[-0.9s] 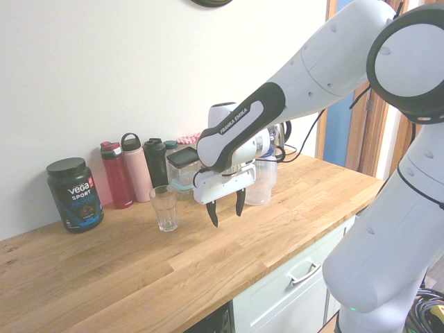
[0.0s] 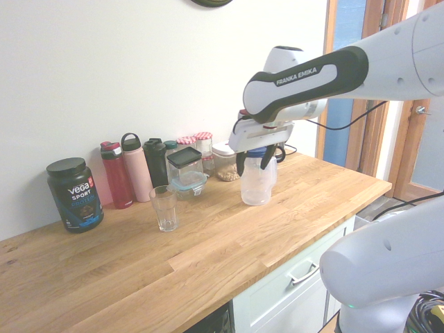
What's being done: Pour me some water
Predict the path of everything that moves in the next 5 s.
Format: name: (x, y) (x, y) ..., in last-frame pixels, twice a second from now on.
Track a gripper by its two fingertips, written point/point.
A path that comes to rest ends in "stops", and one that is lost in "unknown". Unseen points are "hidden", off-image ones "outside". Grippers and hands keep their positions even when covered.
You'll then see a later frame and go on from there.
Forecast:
clear pitcher with blue lid: (257, 173) (257, 173) (257, 173) (257, 172) (257, 171) (255, 171) (253, 170) (240, 172) (223, 174) (210, 175) (202, 176)
black two-finger robot gripper: (240, 176)/(262, 169) (270, 172)/(291, 165) (263, 176)/(282, 169) (259, 176)/(277, 169) (263, 176)/(274, 169) (266, 176)/(271, 170) (267, 169)/(271, 165) (255, 165)/(258, 161) (235, 163)/(238, 159) (217, 163)/(219, 159) (206, 164)/(208, 160)

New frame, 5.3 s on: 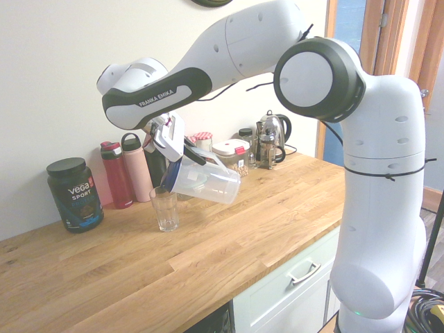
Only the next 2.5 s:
clear pitcher with blue lid: (201, 176) (196, 172) (204, 156) (225, 157) (244, 162) (251, 169)
black two-finger robot gripper: (203, 165)/(205, 162) (199, 160)/(201, 156) (212, 145)/(216, 142) (236, 150)/(240, 147) (254, 162)/(258, 159) (259, 171)/(264, 167)

